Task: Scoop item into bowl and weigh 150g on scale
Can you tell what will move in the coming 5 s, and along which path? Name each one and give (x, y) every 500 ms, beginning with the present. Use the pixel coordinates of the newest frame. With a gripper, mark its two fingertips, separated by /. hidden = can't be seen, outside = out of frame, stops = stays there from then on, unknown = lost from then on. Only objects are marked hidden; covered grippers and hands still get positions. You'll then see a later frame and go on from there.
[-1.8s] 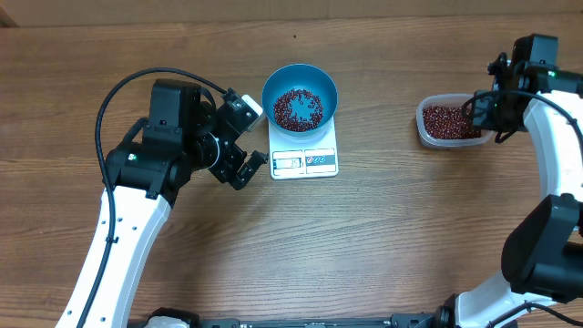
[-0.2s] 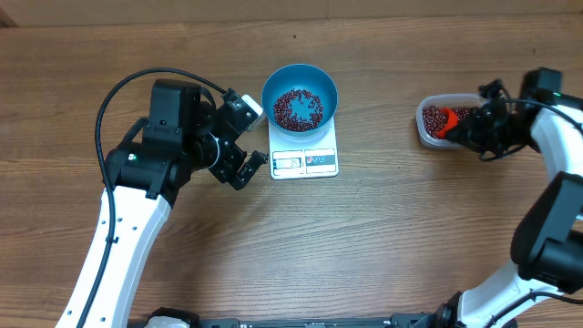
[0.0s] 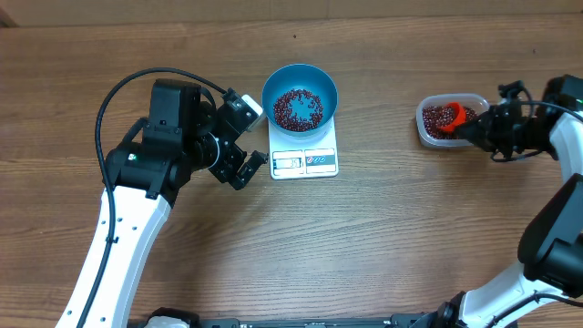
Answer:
red measuring scoop: (455, 118) (471, 116) (436, 112) (373, 94) (320, 76) (314, 65) hidden hidden hidden (471, 118) (470, 118)
robot's right gripper: (456, 131)/(456, 131) (477, 131)/(477, 131) (443, 129)/(443, 129) (368, 100)/(368, 100) (328, 92)/(328, 92) (327, 83)/(327, 83) (320, 87)/(320, 87) (359, 79)/(359, 79) (475, 97)/(475, 97) (473, 122)/(473, 122) (468, 118)/(468, 118)

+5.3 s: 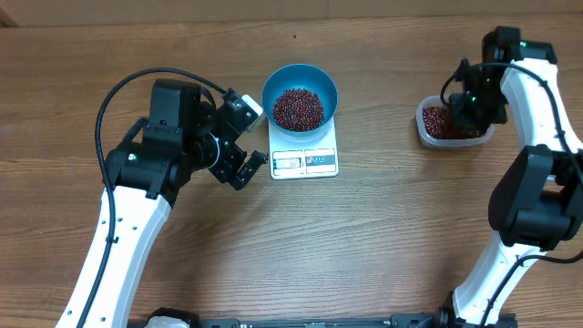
red measuring scoop: hidden (444, 119) (463, 118) (483, 117) (454, 105) (393, 96) (340, 90) (317, 80) hidden hidden (393, 63)
robot's right gripper: (455, 131)/(455, 131) (445, 131)/(445, 131) (473, 131)/(473, 131) (493, 131)/(493, 131) (475, 122)/(475, 122) (407, 112)/(407, 112) (349, 109)/(349, 109) (324, 98)/(324, 98) (324, 97)/(324, 97) (330, 96)/(330, 96) (431, 84)/(431, 84)

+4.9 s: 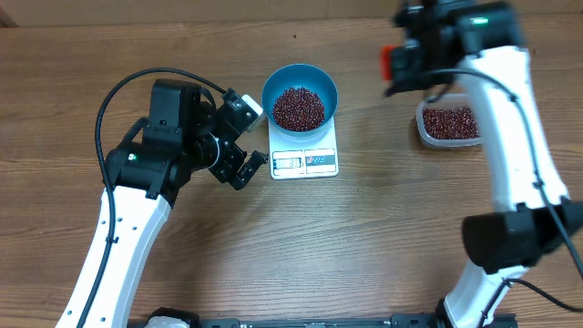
red measuring scoop: (393, 63) hidden hidden hidden hidden (445, 124) (455, 122) (470, 119) (460, 108) (410, 99) (359, 89)
robot's right gripper: (404, 81)/(404, 81) (468, 113)/(468, 113) (468, 129)/(468, 129) (457, 137)/(457, 137) (440, 141)/(440, 141) (443, 138)/(443, 138) (460, 135)/(460, 135) (475, 134)/(475, 134) (466, 126)/(466, 126) (418, 120)/(418, 120) (374, 105)/(374, 105)

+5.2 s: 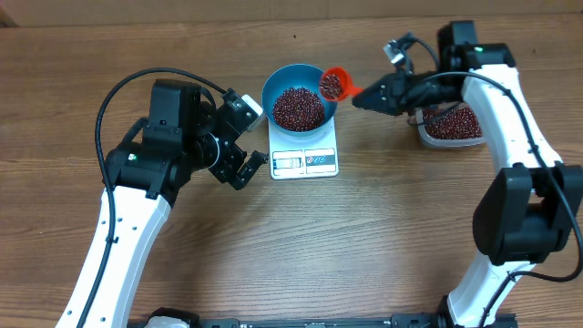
red measuring scoop: (339, 86) (316, 82) (309, 74) hidden (394, 37) hidden hidden hidden hidden hidden hidden
robot's right gripper: (352, 102)/(352, 102) (321, 112)/(321, 112) (318, 96)/(318, 96) (318, 98)/(318, 98) (349, 83)/(349, 83) (482, 74)/(482, 74) (473, 116)/(473, 116) (468, 128)/(468, 128) (471, 124)/(471, 124) (473, 135)/(473, 135) (455, 151)/(455, 151)

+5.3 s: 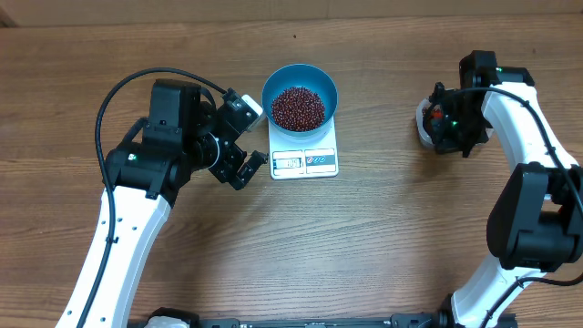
red measuring scoop: (438, 117) (439, 123) (465, 123) (470, 116) (466, 106) (410, 99) (360, 90) (329, 72) hidden hidden (332, 72)
robot's right gripper: (437, 151)/(437, 151) (435, 148)/(435, 148) (464, 142)/(464, 142) (472, 137)/(472, 137) (466, 129)/(466, 129) (412, 123)/(412, 123) (356, 108)/(356, 108) (331, 95)/(331, 95) (325, 97)/(325, 97) (321, 104)/(321, 104) (333, 104)/(333, 104)

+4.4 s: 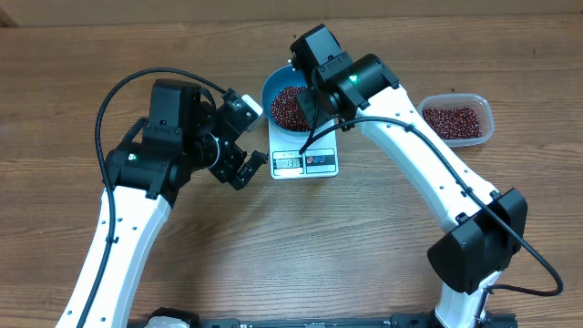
red measuring scoop: hidden (330, 74) (341, 65) (422, 62) (468, 92) (460, 114) (460, 117) (460, 120) (460, 123) (458, 114) (454, 113)
robot's right gripper: (321, 103)/(321, 103) (337, 103)/(337, 103) (336, 104)/(336, 104) (428, 89)/(428, 89) (468, 117)/(468, 117) (461, 133)/(461, 133) (457, 135)/(457, 135) (457, 136)/(457, 136) (464, 143)/(464, 143) (461, 134)/(461, 134) (458, 133)/(458, 133)

